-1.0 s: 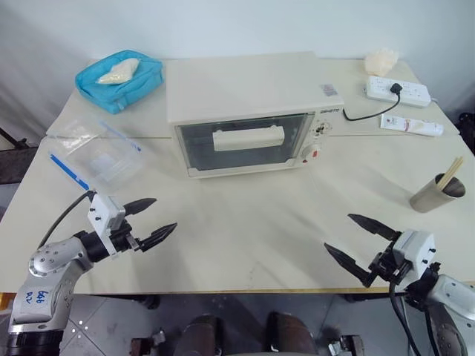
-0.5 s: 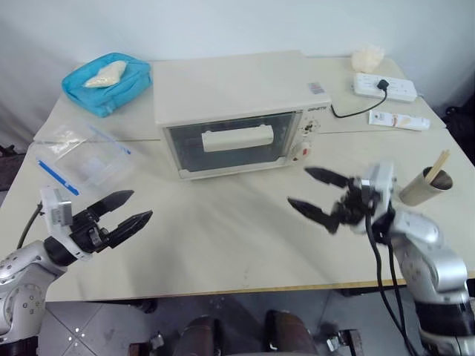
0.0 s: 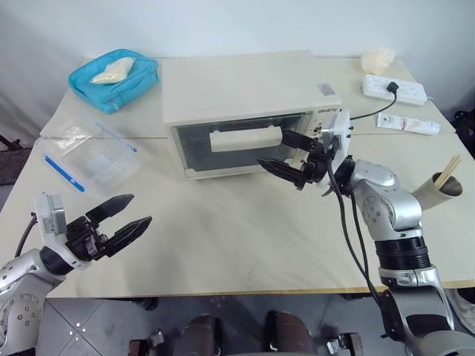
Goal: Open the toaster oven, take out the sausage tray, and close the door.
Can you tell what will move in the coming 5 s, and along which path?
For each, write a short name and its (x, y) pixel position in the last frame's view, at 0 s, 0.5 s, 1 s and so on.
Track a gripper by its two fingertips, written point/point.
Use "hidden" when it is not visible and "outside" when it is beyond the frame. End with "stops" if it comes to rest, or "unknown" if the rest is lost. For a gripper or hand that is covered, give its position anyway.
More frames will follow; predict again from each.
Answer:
glass toaster oven door with white handle: (240, 145) (238, 173) (240, 171) (249, 186) (245, 200) (242, 201) (242, 202) (241, 201) (237, 200) (239, 200) (242, 200)
ridged metal baking tray: hidden (228, 126) (232, 126) (240, 126) (234, 126) (230, 126) (229, 126) (228, 127) (226, 132) (235, 150) (244, 169)
red sausage: hidden (224, 117) (229, 117) (237, 117) (231, 117) (227, 117) (226, 117) (225, 118) (224, 125) (232, 143) (241, 162)
left gripper: (134, 195)/(152, 217) (133, 180)/(148, 197) (179, 156)/(181, 158) (199, 179)/(201, 182) (200, 200)/(203, 202) (171, 193)/(183, 207) (167, 179)/(190, 203) (176, 158)/(198, 181) (179, 147)/(198, 167) (188, 158)/(199, 173) (197, 170)/(200, 179)
right gripper: (273, 133)/(258, 159) (273, 173)/(262, 210) (277, 171)/(265, 209) (305, 197)/(289, 231) (325, 148)/(303, 182) (269, 123)/(252, 142) (238, 126)/(237, 137) (233, 128)/(234, 137) (234, 139)/(235, 144) (245, 162)/(247, 166) (257, 184)/(259, 189)

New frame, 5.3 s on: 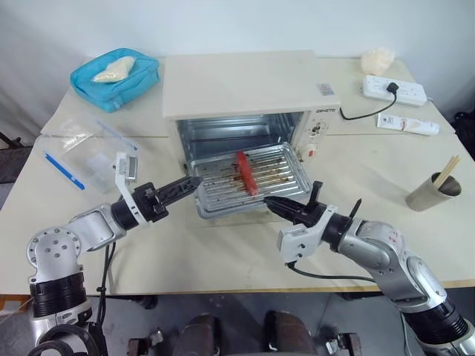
glass toaster oven door with white handle: (243, 200) (243, 200) (243, 200) (243, 200) (243, 200) (244, 195) (244, 174) (245, 152) (248, 143) (253, 143) (245, 143)
ridged metal baking tray: (249, 179) (247, 181) (241, 189) (212, 207) (157, 213) (123, 222) (141, 226) (160, 231) (203, 224) (247, 220) (254, 223)
red sausage: (246, 174) (244, 176) (237, 184) (205, 204) (141, 225) (102, 243) (117, 246) (131, 249) (169, 233) (222, 216) (237, 214)
left gripper: (202, 177)/(200, 182) (207, 186)/(205, 191) (207, 202)/(205, 207) (181, 224)/(179, 229) (141, 240)/(140, 245) (115, 252)/(116, 258) (128, 253)/(128, 259) (140, 254)/(139, 260) (173, 238)/(171, 244) (214, 222)/(212, 227) (209, 225)/(207, 229)
right gripper: (263, 198)/(266, 202) (261, 202)/(264, 206) (269, 199)/(268, 218) (300, 191)/(293, 230) (306, 205)/(305, 221) (309, 210)/(310, 214) (314, 198)/(310, 215) (319, 187)/(311, 216) (338, 202)/(326, 239) (352, 219)/(334, 257) (348, 217)/(330, 255)

